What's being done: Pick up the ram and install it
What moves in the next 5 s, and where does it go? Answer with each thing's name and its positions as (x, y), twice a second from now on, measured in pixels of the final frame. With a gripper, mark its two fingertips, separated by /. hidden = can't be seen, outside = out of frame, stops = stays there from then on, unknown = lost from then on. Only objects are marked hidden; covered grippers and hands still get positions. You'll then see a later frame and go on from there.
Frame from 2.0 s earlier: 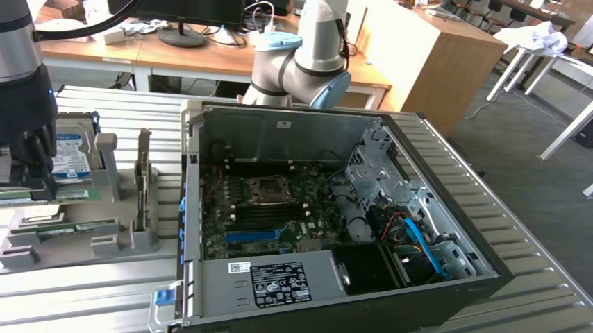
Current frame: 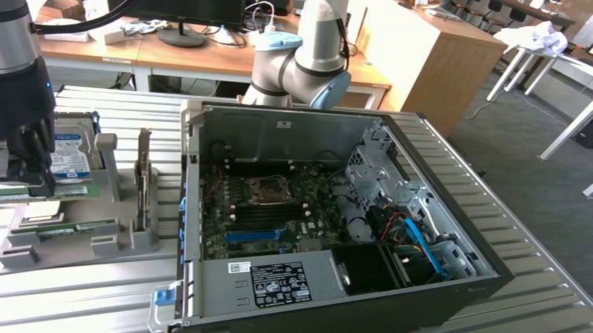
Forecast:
gripper: (46, 192)/(46, 193) (46, 190)/(45, 192) (45, 189)/(45, 191) (45, 188)/(44, 190) (44, 187)/(44, 189) (44, 186)/(43, 188) (44, 185)/(43, 187) (43, 184)/(43, 186) stops

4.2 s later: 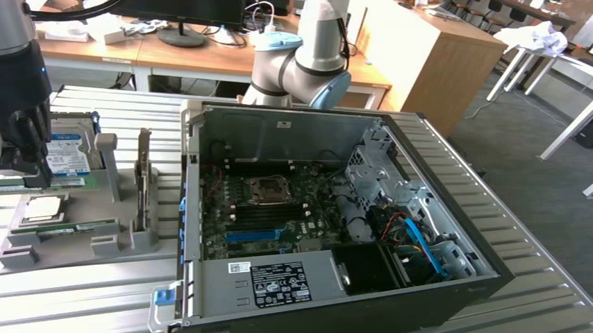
green RAM stick: (35, 184) (35, 183) (34, 181) (34, 180) (34, 179) (33, 178) (32, 176) (32, 174) (31, 172) stops
gripper: (43, 183)/(42, 184) (42, 181)/(41, 183) (42, 180)/(41, 182) (41, 179)/(40, 180) (40, 178)/(40, 179) (40, 176)/(39, 178) (39, 175)/(38, 176) (38, 173)/(38, 175) (37, 171)/(37, 173) (36, 169)/(36, 170) (35, 166)/(35, 168)

